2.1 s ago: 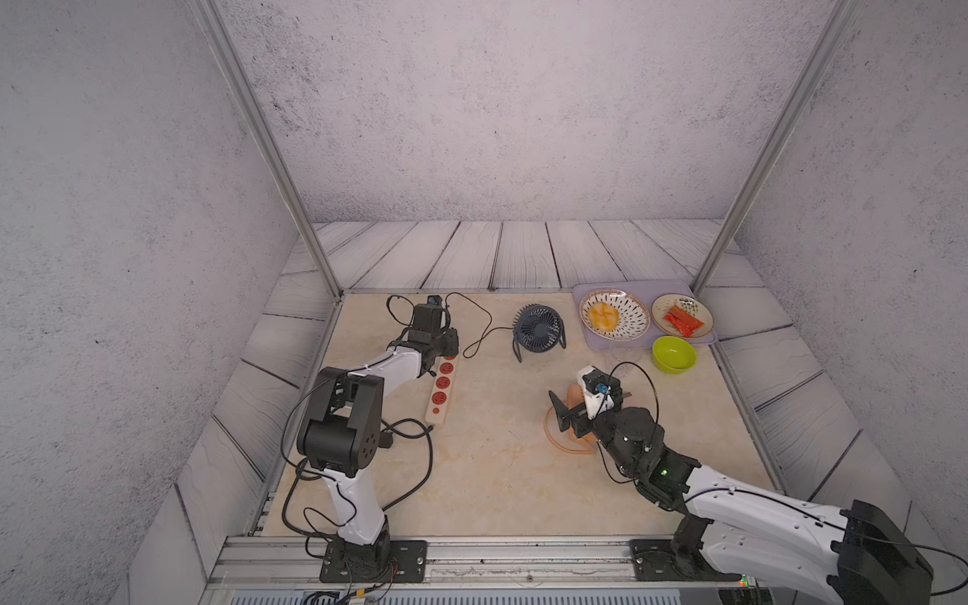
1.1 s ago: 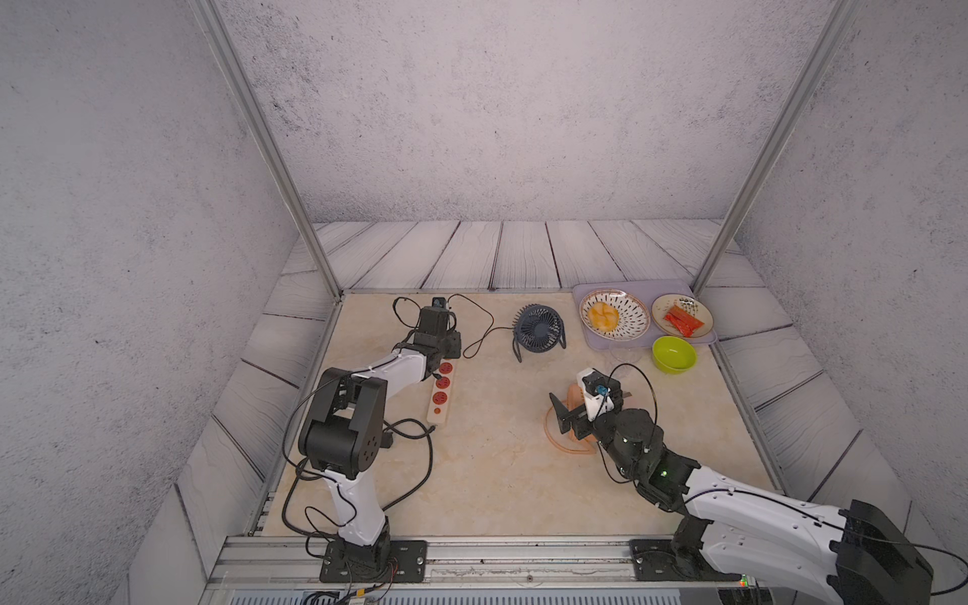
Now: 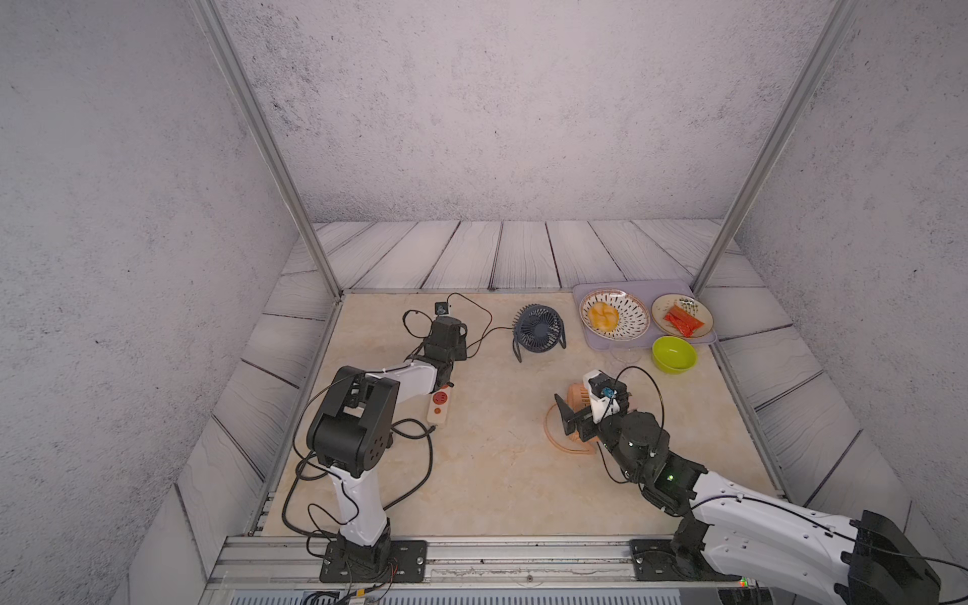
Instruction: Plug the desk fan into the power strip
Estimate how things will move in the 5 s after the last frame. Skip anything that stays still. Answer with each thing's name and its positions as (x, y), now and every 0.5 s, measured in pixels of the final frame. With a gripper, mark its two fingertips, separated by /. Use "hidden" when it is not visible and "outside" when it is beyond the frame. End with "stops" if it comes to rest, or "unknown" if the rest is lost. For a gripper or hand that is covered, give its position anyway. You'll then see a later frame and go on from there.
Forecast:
cream power strip with red sockets: (443, 384) (443, 384) (445, 386) (463, 389) (482, 392) (493, 395) stops
robot's left gripper: (444, 339)/(454, 339) (445, 345)/(456, 345) (445, 349)/(455, 348) (449, 347)/(459, 346) (490, 357)/(501, 357) (500, 356)/(510, 357) (498, 350)/(508, 350) (498, 353)/(509, 353) (487, 369)/(504, 372) (481, 351)/(510, 360) (494, 342)/(517, 349)
robot's right gripper: (557, 395)/(595, 376) (557, 396)/(595, 377) (557, 396)/(595, 377) (558, 395)/(596, 376) (563, 395)/(601, 376) (566, 394)/(605, 376) (571, 394)/(611, 375) (574, 387)/(615, 369) (580, 384)/(622, 366) (597, 387)/(641, 371) (599, 389)/(643, 374)

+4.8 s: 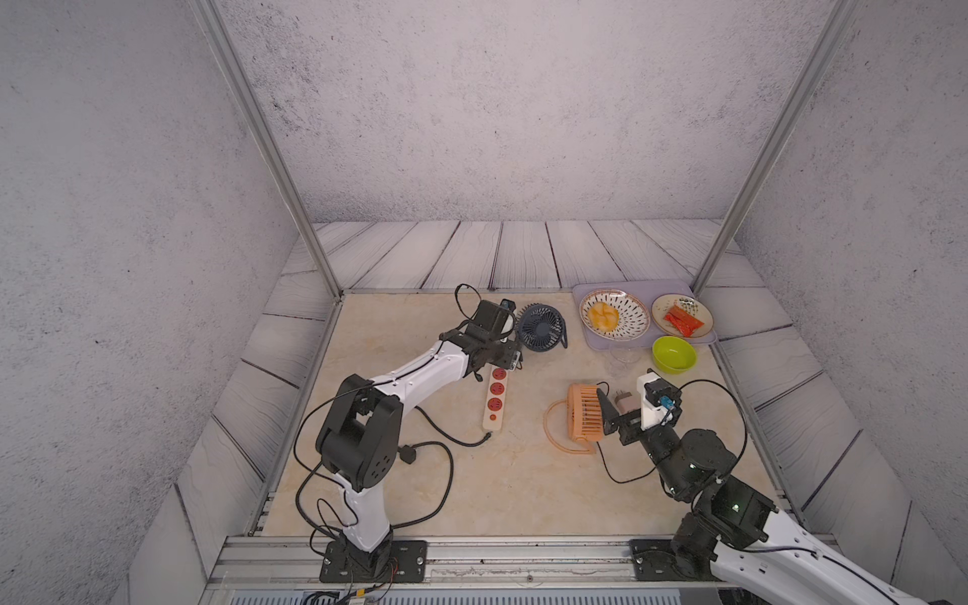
cream power strip with red sockets: (498, 392) (498, 392) (489, 394) (480, 397) stops
robot's left gripper: (493, 343)/(518, 352) (495, 345)/(512, 351) (503, 351)/(512, 354) (491, 368)/(500, 373) (501, 372)/(508, 379) (497, 373)/(505, 380) (482, 381)/(498, 393) (447, 346)/(482, 366) (425, 363)/(460, 380) stops
robot's right gripper: (598, 390)/(643, 374) (599, 390)/(644, 374) (598, 391)/(642, 375) (597, 390)/(641, 375) (595, 391)/(640, 375) (596, 390)/(640, 375) (616, 368)/(664, 357) (644, 364)/(690, 368) (645, 392)/(681, 402) (635, 407)/(667, 414) (629, 411)/(652, 417)

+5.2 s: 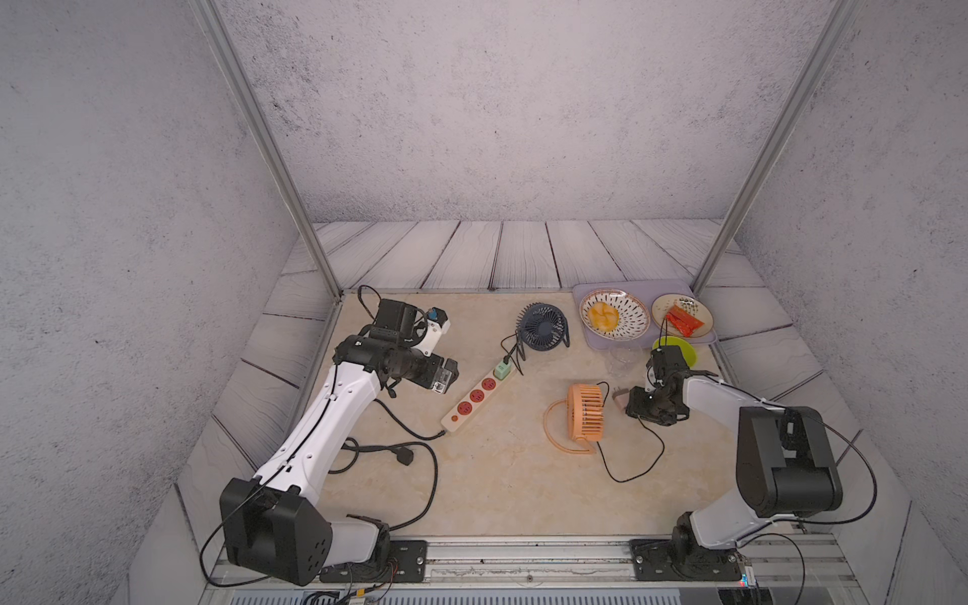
pink fan plug adapter: (626, 402) (631, 398) (637, 383) (605, 354) (537, 371) (526, 372) (532, 372) (536, 361) (538, 351) stops
robot's left gripper: (423, 361)/(456, 376) (420, 361)/(454, 376) (428, 360)/(458, 377) (486, 335)/(491, 376) (529, 345)/(513, 385) (530, 361)/(516, 384) (527, 367)/(521, 380) (525, 355)/(524, 370) (530, 346)/(531, 361) stops
robot's right gripper: (627, 412)/(646, 417) (630, 408)/(631, 408) (638, 402)/(639, 403) (607, 373)/(608, 373) (546, 391)/(546, 391) (536, 391)/(536, 391) (536, 389)/(538, 389) (554, 368)/(564, 364) (544, 348)/(559, 350) (524, 350)/(537, 354) (521, 354)/(528, 356)

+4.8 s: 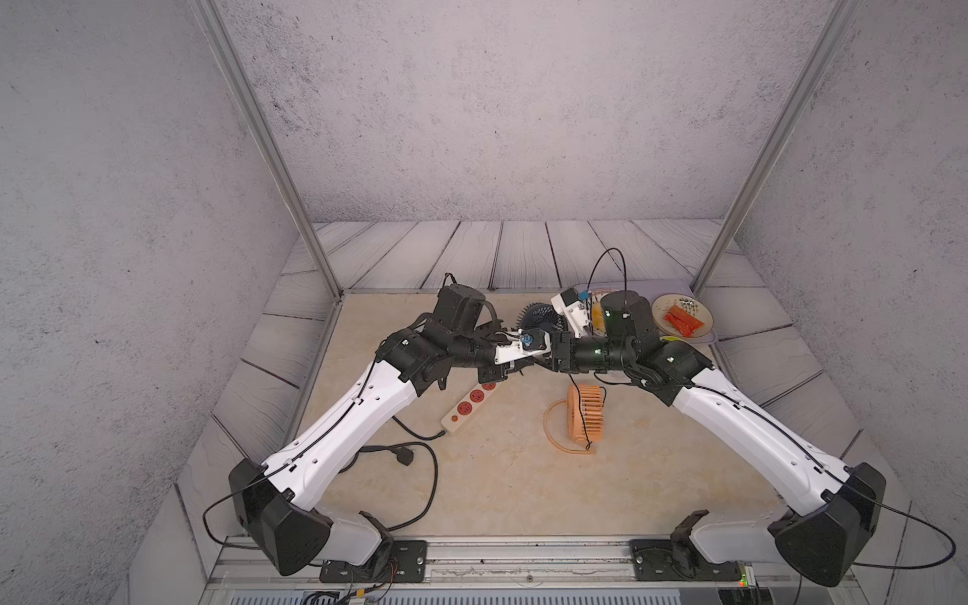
pink fan plug adapter: (537, 351) (531, 347) (497, 357) hidden hidden hidden hidden hidden (482, 392) stops
robot's left gripper: (530, 347)/(532, 362) (517, 337)/(523, 384) (402, 333)/(439, 366) (376, 337)/(420, 349) (376, 340)/(419, 349) (377, 342)/(420, 350) (377, 343)/(419, 351) (377, 343)/(419, 351) (376, 356)/(417, 361) (372, 349)/(412, 352) (383, 365)/(420, 368)
robot's right gripper: (521, 354)/(532, 356) (517, 352)/(525, 353) (487, 358)/(496, 354) (475, 387)/(484, 381) (473, 393)/(481, 387) (471, 395)/(479, 388) (471, 398)/(478, 391) (470, 401)/(478, 394) (466, 401)/(480, 389) (459, 375)/(487, 351) (508, 340)/(542, 315)

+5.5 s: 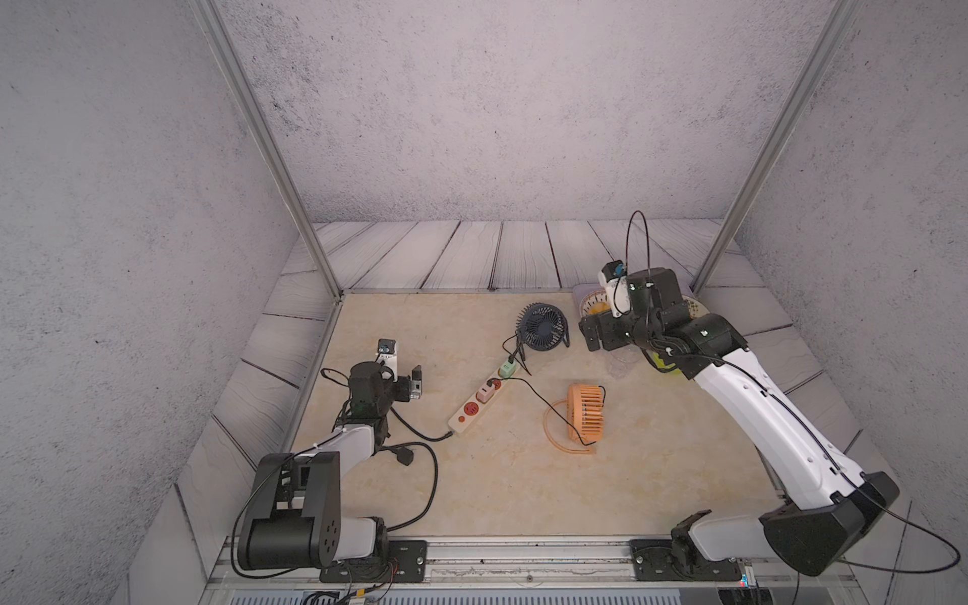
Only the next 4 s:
robot's right gripper: (581, 325)/(622, 312) (634, 343)/(678, 342) (647, 369)/(690, 372) (648, 381)/(689, 387) (638, 372)/(676, 378) (639, 365)/(678, 370) stops

